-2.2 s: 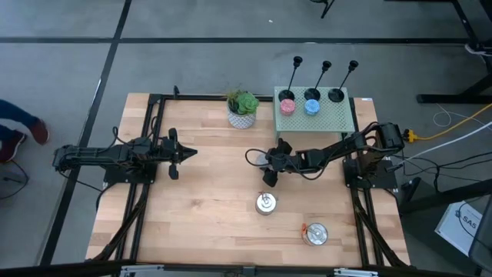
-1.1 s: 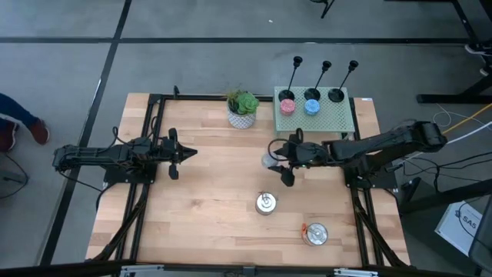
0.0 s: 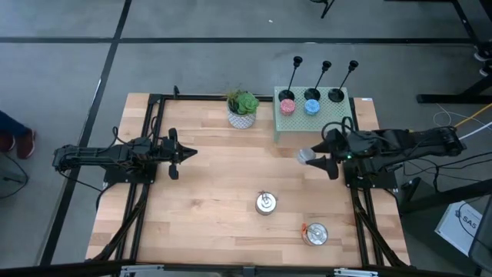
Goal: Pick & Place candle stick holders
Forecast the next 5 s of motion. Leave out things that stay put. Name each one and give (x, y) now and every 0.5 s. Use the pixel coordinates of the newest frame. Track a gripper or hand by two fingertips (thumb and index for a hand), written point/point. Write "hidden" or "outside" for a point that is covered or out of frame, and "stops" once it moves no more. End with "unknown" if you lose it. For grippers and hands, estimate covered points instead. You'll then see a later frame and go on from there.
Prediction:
small grey candle holder: (305, 156) (322, 136) (336, 120) (338, 111) hidden hidden hidden hidden hidden (336, 108) (336, 108)
hand on the left: outside outside outside outside outside outside outside outside (394, 35)/(395, 41) (308, 18)/(308, 24) (232, 4)/(234, 10)
hand on the right: outside outside outside outside outside outside outside outside (439, 84)/(436, 92) outside (242, 52)/(248, 56)
robot's right gripper: (306, 162)/(308, 151) (318, 142)/(327, 135) (332, 117)/(346, 114) (334, 112)/(348, 112) (331, 108)/(345, 109) (330, 108)/(344, 109) (328, 105)/(347, 106) (316, 109)/(334, 108) (301, 134)/(316, 129) (292, 172)/(304, 162) (283, 192)/(293, 180)

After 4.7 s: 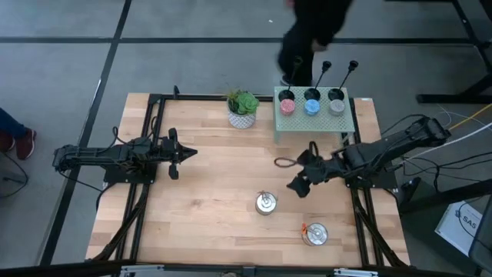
hand on the left: (288, 2)/(290, 8) (195, 5)/(197, 11) (66, 25)/(74, 37) outside outside outside outside outside outside outside outside
hand on the right: (312, 48)/(317, 51) (196, 55)/(202, 60) (145, 78)/(150, 85) (46, 135)/(54, 141) outside outside outside outside outside outside outside
robot's right gripper: (288, 185)/(299, 174) (282, 193)/(291, 180) (280, 188)/(289, 173) (276, 174)/(286, 157) (277, 200)/(279, 180) (298, 231)/(297, 211) (307, 242)/(308, 222) (309, 253)/(312, 236) (313, 249)/(315, 241) (315, 244)/(316, 242) (317, 240)/(318, 238)

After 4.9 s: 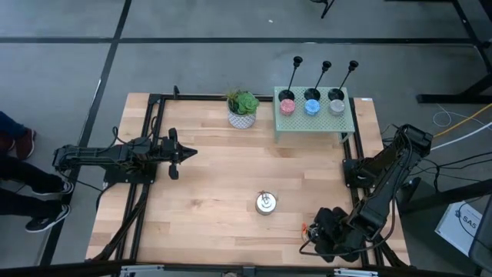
glass jar with orange trim: (314, 234) (314, 234) (314, 230) (311, 220) (308, 205) hidden (310, 175) stops
robot's right gripper: (317, 238)/(318, 237) (315, 244)/(316, 242) (311, 240)/(312, 238) (307, 228)/(309, 226) (302, 214)/(303, 212) (302, 195)/(303, 193) (310, 179)/(311, 177) (307, 178)/(308, 176) (308, 177)/(309, 175) (310, 190)/(311, 187) (307, 199)/(308, 197)

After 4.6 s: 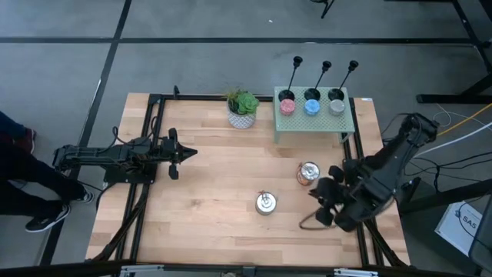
glass jar with orange trim: (308, 173) (308, 173) (308, 173) (308, 173) (308, 173) (310, 174) (310, 175) (312, 169) (314, 162) (313, 149) (324, 123)
robot's right gripper: (310, 193)/(310, 190) (305, 199)/(306, 197) (301, 194)/(303, 191) (301, 184)/(308, 176) (305, 182)/(312, 175) (307, 180)/(309, 178) (306, 180)/(306, 180) (310, 178)/(310, 178) (312, 167)/(312, 167) (310, 151)/(310, 151) (319, 131)/(319, 131)

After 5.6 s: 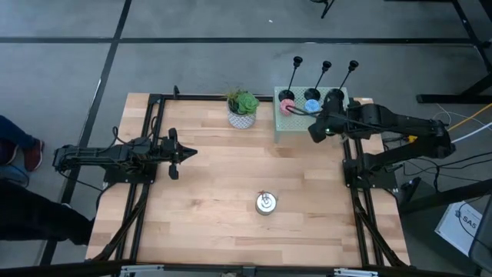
robot's right gripper: (325, 117)/(325, 117) (323, 114)/(323, 114) (322, 114)/(322, 114) (322, 112)/(323, 112) (322, 113)/(322, 113) (320, 114)/(321, 113) (319, 114)/(320, 113) (315, 110)/(322, 107) (297, 128)/(301, 124) (281, 175)/(283, 169) (263, 205)/(262, 198)

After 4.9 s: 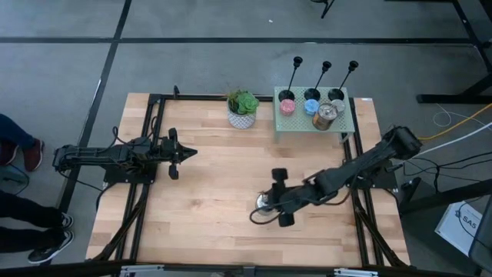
pale jar with silver lid: (266, 203) (266, 203) (264, 200) (264, 200) (265, 197) (266, 196) (267, 195) stops
robot's right gripper: (266, 201)/(265, 193) (267, 218)/(266, 211) (271, 218)/(270, 211) (263, 218)/(262, 212) (262, 212)/(261, 205) (263, 211)/(262, 205) (267, 207)/(266, 202) (268, 204)/(268, 199) (268, 199)/(268, 199) (268, 202)/(268, 202) (266, 203)/(266, 203)

